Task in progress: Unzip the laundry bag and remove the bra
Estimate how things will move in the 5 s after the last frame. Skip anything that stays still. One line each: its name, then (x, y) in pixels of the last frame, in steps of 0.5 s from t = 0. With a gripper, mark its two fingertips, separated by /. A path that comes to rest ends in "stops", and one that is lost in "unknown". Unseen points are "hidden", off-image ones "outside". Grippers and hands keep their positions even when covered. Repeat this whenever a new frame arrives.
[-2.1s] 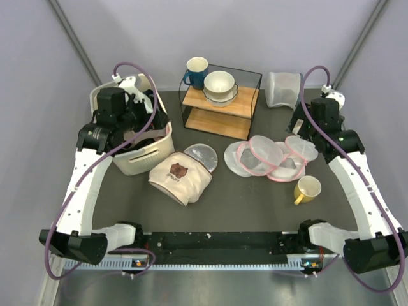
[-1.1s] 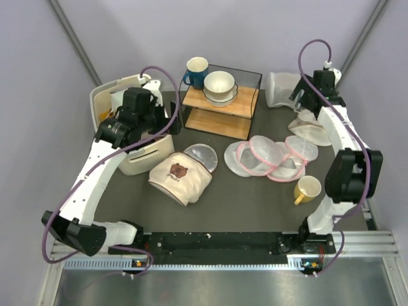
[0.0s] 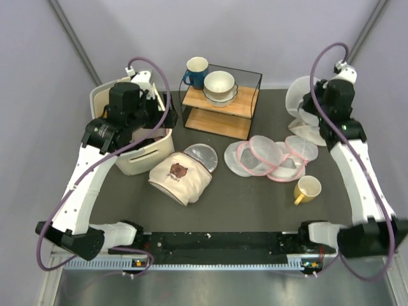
white mesh laundry bag with grey zipper: (305, 101) (273, 143) (245, 172) (255, 184) (258, 187) (257, 189) (243, 174) (215, 136) (226, 141) (228, 146) (236, 147)
robot's left gripper: (154, 115)/(178, 116) (151, 115)/(175, 117) (161, 126)/(183, 129) (205, 160)/(223, 166) (230, 175)/(247, 188) (263, 185)/(279, 203) (258, 189)/(258, 189) (220, 130)/(220, 130) (226, 135)/(226, 135) (228, 139)/(228, 139) (216, 133)/(228, 133)
robot's right gripper: (306, 96)/(306, 97) (285, 135)/(285, 135) (243, 143)/(266, 142) (253, 170)/(272, 170) (273, 161)/(296, 166) (298, 142)/(317, 156) (298, 140)/(317, 153) (276, 139)/(292, 146) (255, 147)/(263, 150) (247, 147)/(250, 148) (252, 141)/(252, 142)

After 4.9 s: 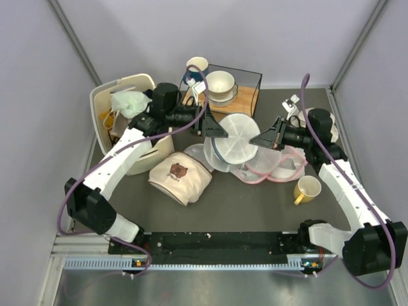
white mesh laundry bag with grey zipper: (231, 143) (255, 161) (254, 156) (249, 156) (243, 157) (235, 157) stops
robot's left gripper: (222, 135)/(228, 135) (207, 164)/(222, 158) (225, 167)/(236, 154) (231, 162)/(241, 148) (234, 147)/(234, 147) (227, 149)/(227, 149) stops
robot's right gripper: (250, 141)/(250, 141) (258, 152)/(258, 152) (257, 146)/(257, 146) (257, 144)/(257, 144) (257, 145)/(264, 158) (241, 156)/(250, 157) (233, 166)/(241, 167) (231, 167)/(238, 168) (234, 167)/(238, 168) (236, 166)/(236, 166) (239, 173)/(239, 173)

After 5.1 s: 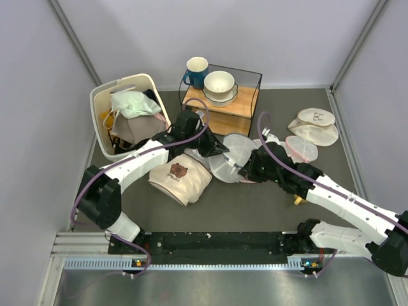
white mesh laundry bag with grey zipper: (233, 157) (235, 157) (237, 154) (237, 161) (236, 161) (234, 160) (235, 161) (233, 160) (233, 159) (236, 162) (234, 168)
robot's left gripper: (228, 150)/(228, 150) (227, 148)/(227, 148) (227, 140)/(232, 139) (210, 154)/(226, 146) (231, 165)/(237, 162) (229, 162)/(229, 162) (213, 148)/(232, 144) (218, 171)/(236, 164) (228, 164)/(228, 164) (234, 144)/(241, 142) (214, 151)/(232, 145)
robot's right gripper: (239, 172)/(239, 172) (249, 176)/(249, 176) (251, 170)/(251, 170) (245, 172)/(245, 172) (245, 172)/(245, 172) (256, 176)/(257, 176) (254, 173)/(254, 173) (248, 170)/(248, 170) (261, 170)/(261, 170) (258, 169)/(258, 169) (248, 164)/(248, 164)

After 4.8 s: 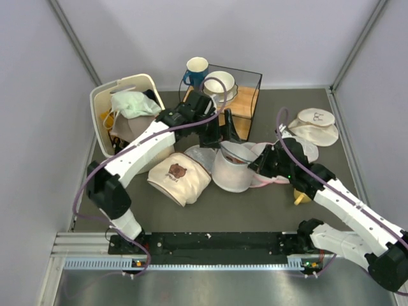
white mesh laundry bag with grey zipper: (234, 167) (234, 169) (234, 169) (236, 163) (241, 164) (241, 165) (240, 165) (242, 164) (244, 162) (243, 161) (239, 163)
orange bra with black straps: (233, 163) (232, 167) (236, 169) (242, 165) (241, 162) (239, 161) (239, 161) (239, 158) (236, 155) stops
robot's left gripper: (221, 147)/(240, 141) (220, 169)/(237, 159) (226, 169)/(238, 159) (232, 157)/(232, 157) (230, 143)/(239, 140) (212, 148)/(230, 140) (225, 163)/(241, 156) (231, 155)/(231, 155) (224, 150)/(224, 150) (223, 146)/(223, 146) (231, 151)/(231, 151)
robot's right gripper: (249, 166)/(249, 166) (248, 163)/(248, 163) (248, 164)/(248, 164) (265, 168)/(265, 168) (254, 170)/(254, 170) (248, 167)/(249, 167) (248, 168)/(248, 168) (267, 168)/(267, 168) (273, 173)/(273, 173) (276, 167)/(276, 167) (255, 159)/(274, 159)

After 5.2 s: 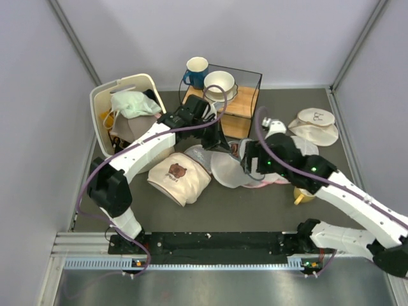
orange bra with black straps: (235, 155) (235, 156) (233, 161) (225, 165) (224, 166) (223, 167) (224, 161) (223, 141) (201, 115) (141, 100) (130, 108)
pink bra: (234, 152) (234, 153) (231, 156) (221, 159) (221, 160) (220, 161) (217, 164) (224, 160) stops
robot's left gripper: (231, 151)/(231, 151) (231, 152)/(231, 152) (223, 157)/(229, 156) (218, 146)/(231, 147) (219, 159)/(233, 162) (224, 164)/(224, 164) (235, 148)/(235, 148) (227, 118)/(227, 118) (191, 86)/(191, 86) (125, 83)/(125, 83) (122, 117)/(122, 117)
robot's right gripper: (242, 163)/(263, 160) (252, 163)/(256, 163) (278, 155)/(278, 155) (273, 164)/(273, 164) (272, 165)/(272, 165) stops

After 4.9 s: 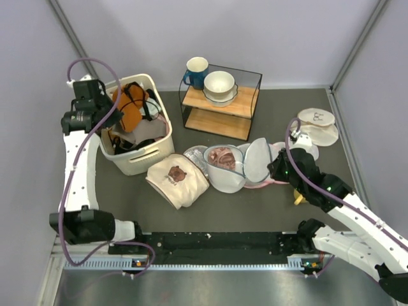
white mesh laundry bag with grey zipper: (236, 166) (236, 166) (236, 166) (236, 166) (236, 166) (236, 166) (236, 166) (236, 166) (236, 166) (237, 158) (237, 172)
pink bra: (222, 159) (222, 159) (222, 159) (222, 159) (222, 159) (222, 159) (222, 159) (222, 159) (222, 159) (225, 155) (228, 137)
mint green garment: (138, 105) (144, 102) (145, 101) (147, 103) (148, 105) (148, 111) (147, 109) (147, 109) (147, 109) (147, 109) hidden
robot's left gripper: (120, 116)/(120, 116) (121, 116)/(121, 116) (118, 116)/(118, 116) (109, 112)/(125, 103) (136, 102)/(144, 99) (135, 119)/(143, 116) (122, 94)/(145, 87) (197, 133)/(217, 137) (213, 152)/(231, 159) (224, 158)/(224, 158) (228, 113)/(228, 113)

